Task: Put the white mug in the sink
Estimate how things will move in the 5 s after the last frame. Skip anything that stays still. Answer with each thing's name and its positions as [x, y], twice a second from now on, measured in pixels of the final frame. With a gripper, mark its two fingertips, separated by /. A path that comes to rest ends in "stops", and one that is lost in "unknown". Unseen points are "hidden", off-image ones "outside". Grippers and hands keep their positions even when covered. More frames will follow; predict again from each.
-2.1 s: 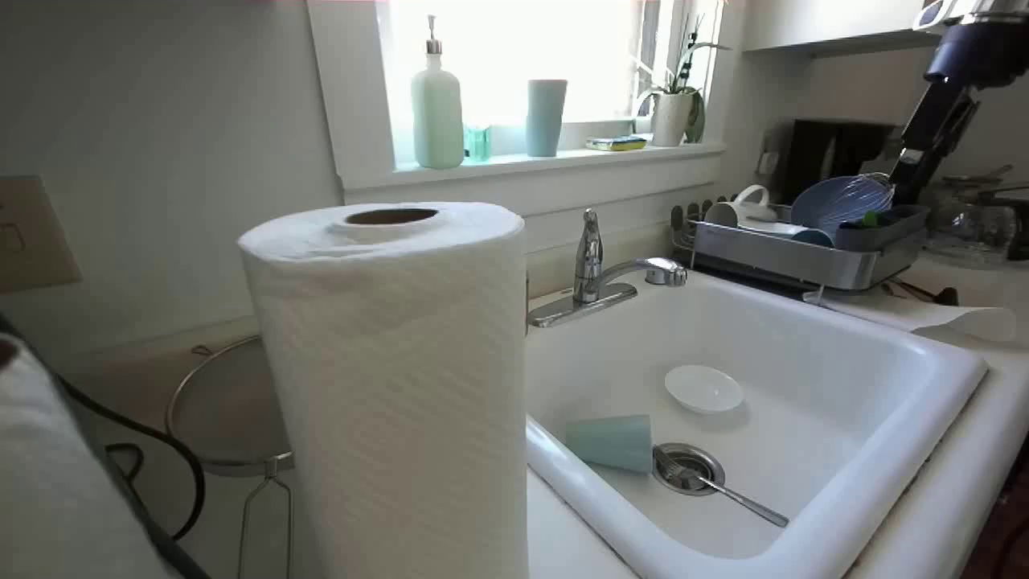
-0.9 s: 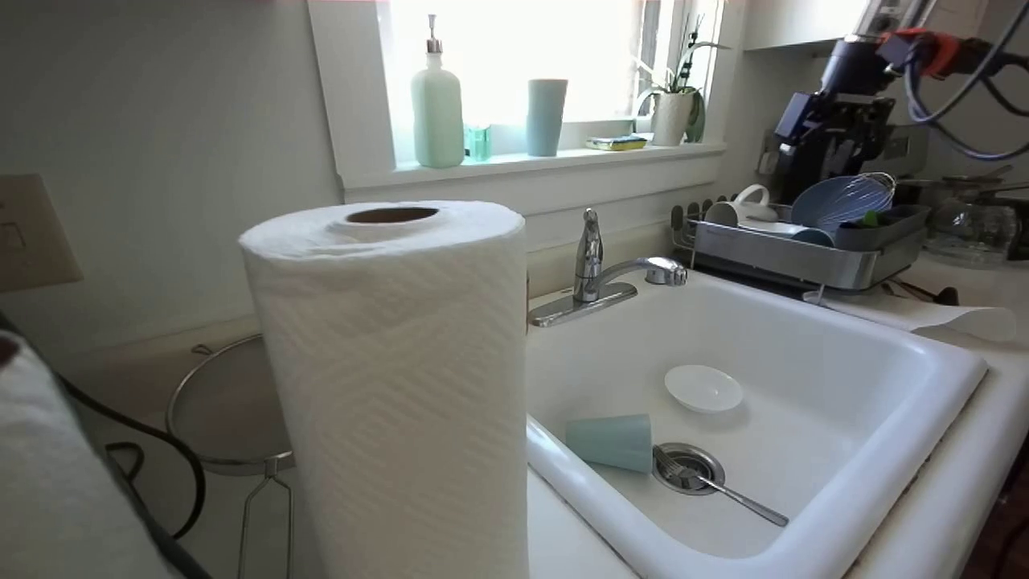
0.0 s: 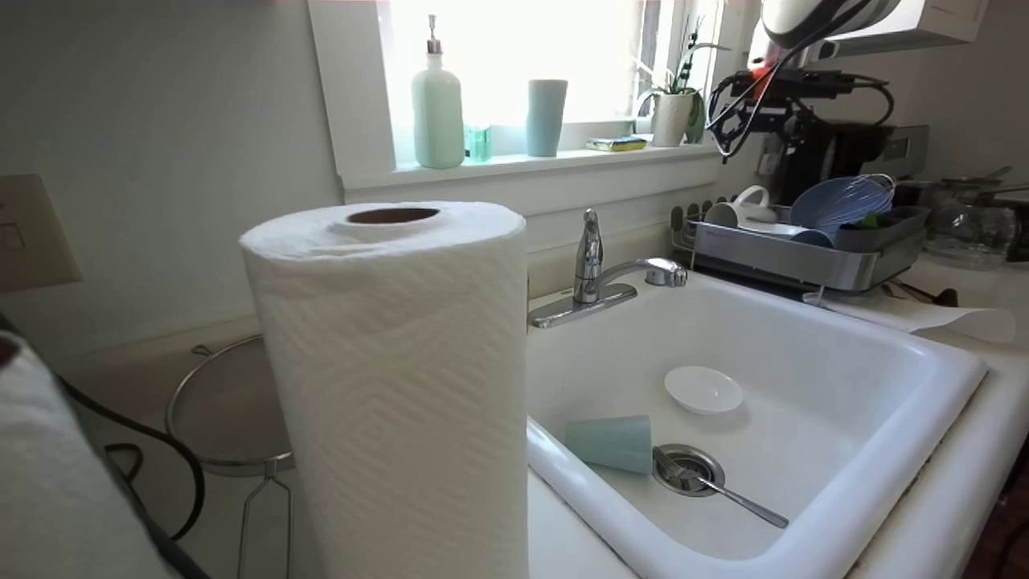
white mug: [741, 219] [741, 219] [741, 219] [741, 219] [741, 219] [741, 219] [741, 219] [741, 218] [741, 215] [741, 207] [741, 198]
gripper: [778, 165]/[728, 162] [784, 174]/[739, 166] [787, 174]/[744, 164] [782, 181]/[740, 171] [770, 193]/[734, 182] [759, 199]/[731, 188] [747, 201]/[737, 197] [746, 201]/[739, 198] [748, 196]/[741, 194] [750, 188]/[743, 185] [751, 177]/[744, 175]

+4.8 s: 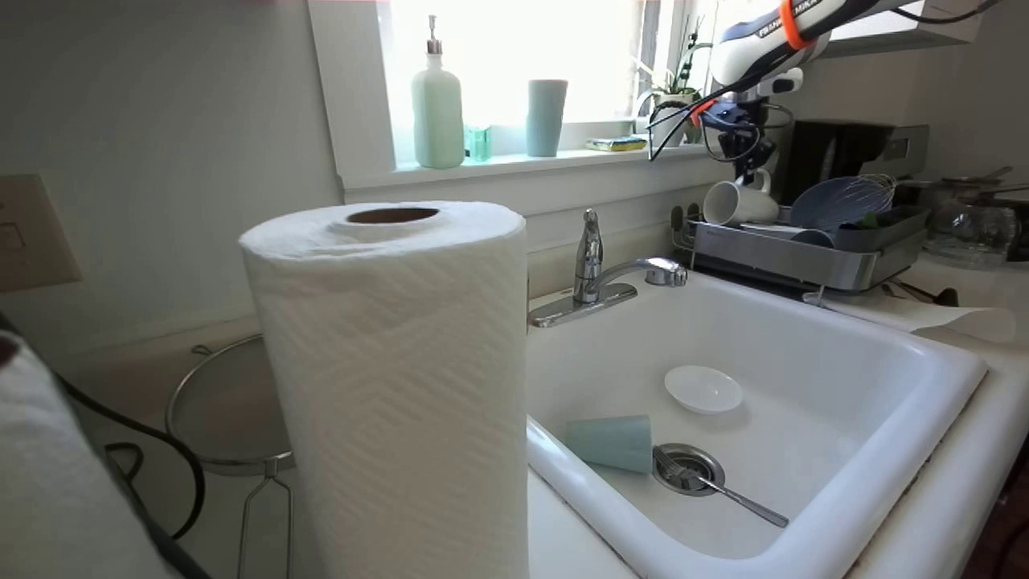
white mug: [741, 203] [740, 191] [741, 183] [745, 199] [748, 215] [756, 236] [773, 268] [758, 297] [688, 326] [642, 351] [635, 367]
gripper: [749, 182]/[743, 179] [752, 166]/[745, 164] [757, 157]/[749, 155] [760, 146]/[750, 145] [757, 160]/[743, 160] [786, 213]/[770, 214] [796, 249]/[780, 251] [778, 264]/[763, 266] [706, 301]/[695, 299] [666, 333]/[659, 329] [667, 353]/[660, 348]

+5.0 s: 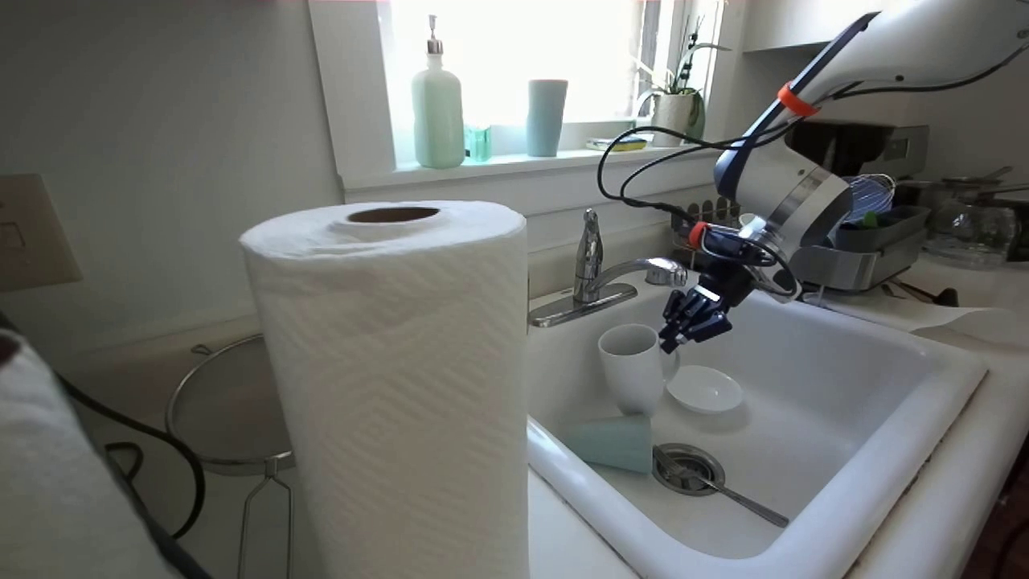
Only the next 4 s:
gripper: [667, 353]/[660, 348] [663, 358]/[658, 352] [658, 372]/[654, 367] [660, 375]/[651, 366] [670, 378]/[650, 355] [675, 380]/[650, 353] [688, 362]/[651, 334] [723, 319]/[673, 298] [774, 242]/[715, 234]

